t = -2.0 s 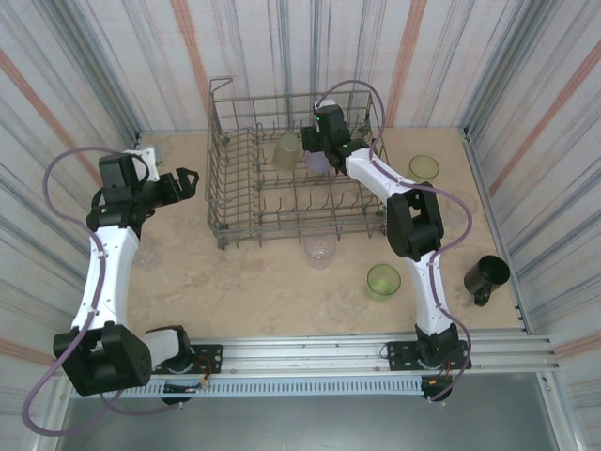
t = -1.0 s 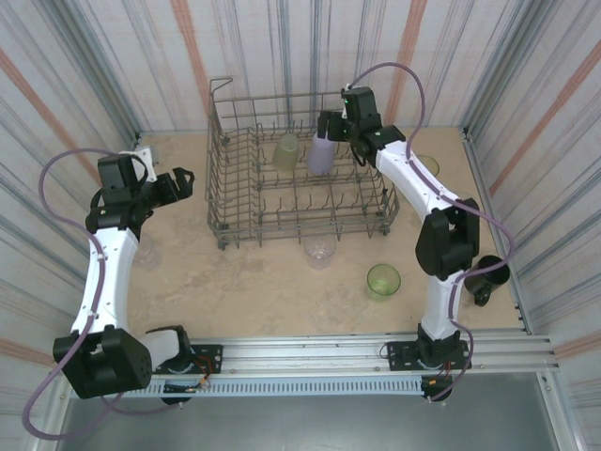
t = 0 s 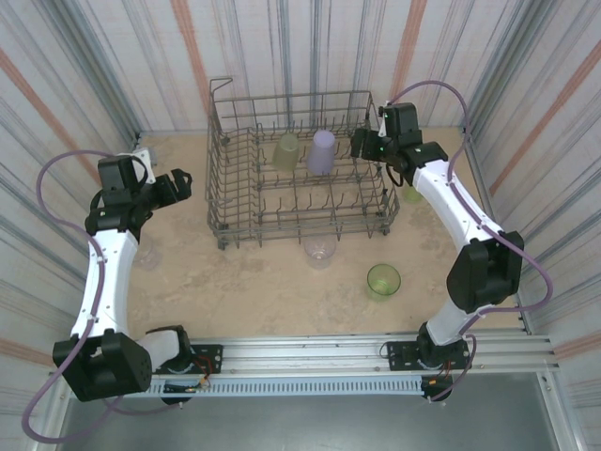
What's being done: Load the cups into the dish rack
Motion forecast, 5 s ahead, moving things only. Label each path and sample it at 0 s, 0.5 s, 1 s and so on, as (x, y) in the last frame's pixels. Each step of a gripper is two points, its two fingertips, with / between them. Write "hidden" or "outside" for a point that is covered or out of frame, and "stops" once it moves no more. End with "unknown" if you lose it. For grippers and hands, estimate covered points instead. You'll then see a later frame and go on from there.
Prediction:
tall translucent green cup: (420, 179) (420, 179) (420, 179) (420, 179) (420, 179) (420, 179) (419, 177) (419, 171) (420, 161) (421, 149) (413, 142)
robot's right gripper: (353, 141)/(386, 145) (384, 141)/(417, 147) (393, 148)/(419, 154) (397, 158)/(419, 164) (404, 158)/(416, 161) (407, 164)/(411, 165) (408, 163)/(409, 164) (409, 161)/(409, 162) (411, 152)/(412, 152) (417, 138)/(418, 138) (411, 130)/(412, 130)

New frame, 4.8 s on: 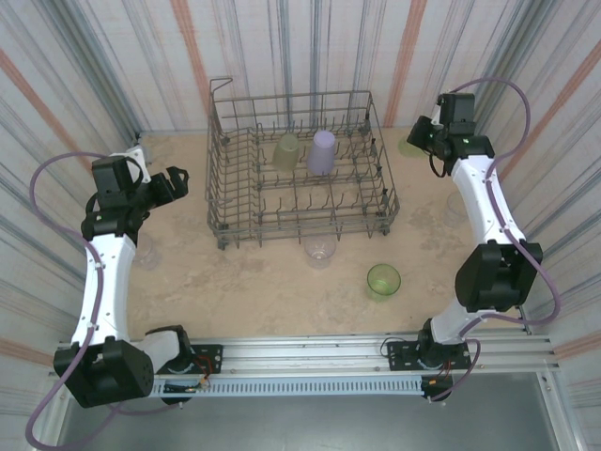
tall translucent green cup: (419, 144) (404, 139) (383, 134) (363, 131) (351, 135) (340, 138) (331, 131) (328, 130) stops
robot's left gripper: (155, 186)/(186, 174) (169, 174)/(200, 164) (210, 151)/(240, 144) (255, 148)/(282, 139) (271, 148)/(293, 129) (291, 149)/(306, 125) (299, 141)/(309, 115) (304, 135)/(310, 112) (305, 128)/(308, 110) stops
robot's right gripper: (417, 131)/(418, 132) (404, 128)/(405, 129) (394, 126)/(394, 126) (374, 122)/(374, 122) (368, 122)/(368, 123) (356, 131)/(356, 131) (352, 123)/(352, 123) (348, 124)/(348, 125) (348, 124)/(348, 125) (346, 123)/(346, 123) (342, 122)/(342, 123)

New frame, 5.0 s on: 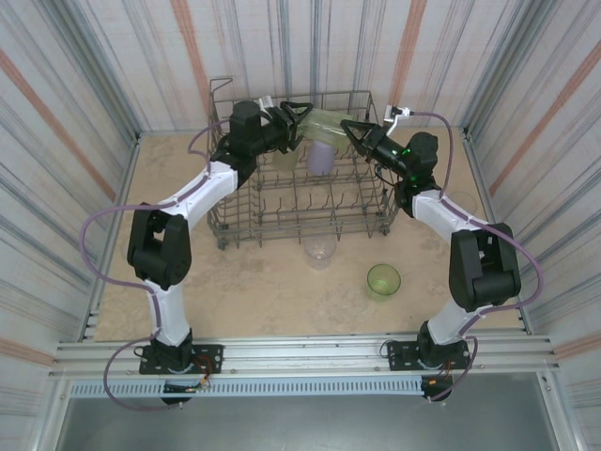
tall translucent green cup: (327, 128) (337, 126) (347, 124) (352, 128) (356, 129) (358, 127) (358, 131) (358, 137) (357, 142) (357, 147) (357, 148)
robot's left gripper: (309, 128)/(312, 109) (316, 130)/(320, 111) (324, 114)/(334, 98) (332, 109)/(349, 101) (339, 106)/(359, 106) (343, 107)/(363, 112) (343, 114)/(363, 119) (343, 117)/(363, 122) (349, 124)/(369, 132) (351, 122)/(379, 133) (370, 122)/(400, 138)
robot's right gripper: (342, 122)/(342, 123) (345, 123)/(345, 126) (374, 128)/(380, 137) (390, 141)/(408, 157) (399, 147)/(420, 163) (407, 147)/(428, 163) stops

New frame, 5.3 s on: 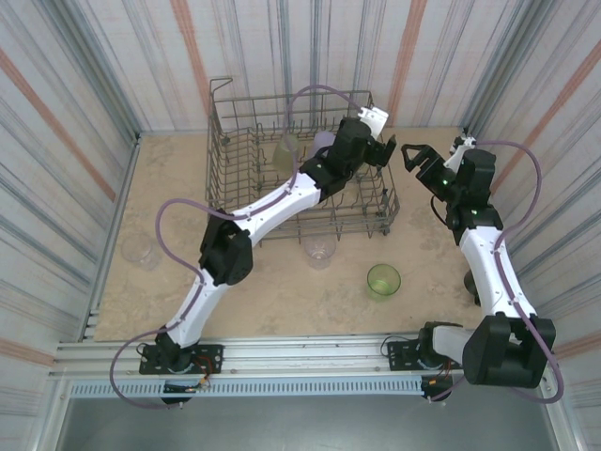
black mug: (486, 277) (486, 277) (486, 277) (486, 277) (486, 277) (486, 277) (486, 277) (486, 277) (483, 274) (487, 268) (487, 261)
robot's left gripper: (359, 121)/(391, 137) (333, 128)/(367, 143) (301, 137)/(335, 152) (265, 147)/(299, 160) (265, 156)/(298, 170) (268, 159)/(302, 175) (269, 159)/(302, 177) (270, 162)/(303, 180) (276, 166)/(307, 186) stops
robot's right gripper: (404, 148)/(423, 165) (402, 151)/(421, 170) (402, 155)/(427, 175) (410, 176)/(439, 195) (439, 189)/(466, 214) (462, 218)/(489, 244) (475, 237)/(501, 263) (474, 237)/(497, 260) (466, 247)/(482, 263) (472, 256)/(474, 258) (472, 251)/(474, 253)

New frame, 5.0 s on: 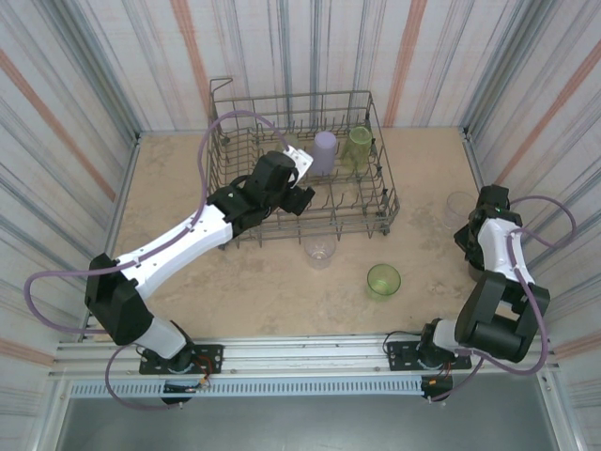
black mug: (487, 261) (487, 244) (481, 228) (466, 210) (452, 185) (434, 161) (407, 148) (381, 136) (359, 140) (336, 145) (323, 140)
robot's left gripper: (276, 167)/(307, 189) (277, 167)/(307, 189) (277, 167)/(307, 189) (276, 166)/(306, 189) (275, 166)/(305, 188) (264, 162)/(296, 181) (233, 152)/(268, 161) (229, 157)/(263, 157) (229, 161)/(261, 155) (239, 156)/(267, 150) (261, 150)/(285, 148)
robot's right gripper: (472, 251)/(474, 253) (475, 230)/(477, 232) (468, 212)/(470, 214) (454, 192)/(456, 194) (440, 173)/(442, 175) (422, 144)/(424, 146) (395, 133)/(396, 134) (375, 126)/(376, 128) (351, 128)/(351, 129) (331, 134)/(331, 135) (321, 129)/(321, 130)

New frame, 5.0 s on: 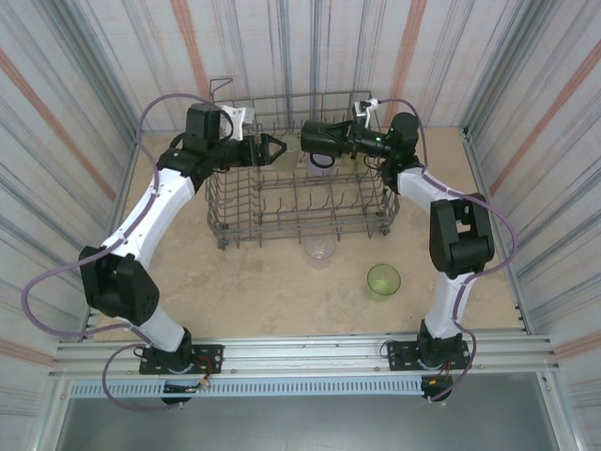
black mug: (323, 140) (318, 139) (311, 133) (308, 136) (309, 134) stops
robot's left gripper: (260, 150)/(284, 148) (274, 140)/(294, 138) (282, 134)/(300, 133) (287, 130)/(303, 129) (291, 128)/(302, 128) (289, 124)/(297, 124) (291, 125)/(297, 127) (299, 133)/(302, 134) (298, 133)/(302, 134) (297, 130)/(301, 130) (298, 128)/(300, 127)
robot's right gripper: (321, 129)/(321, 130) (316, 128)/(316, 129) (310, 122)/(309, 123) (306, 124)/(306, 126) (308, 123)/(307, 124) (304, 124)/(304, 126) (304, 122)/(304, 123) stops

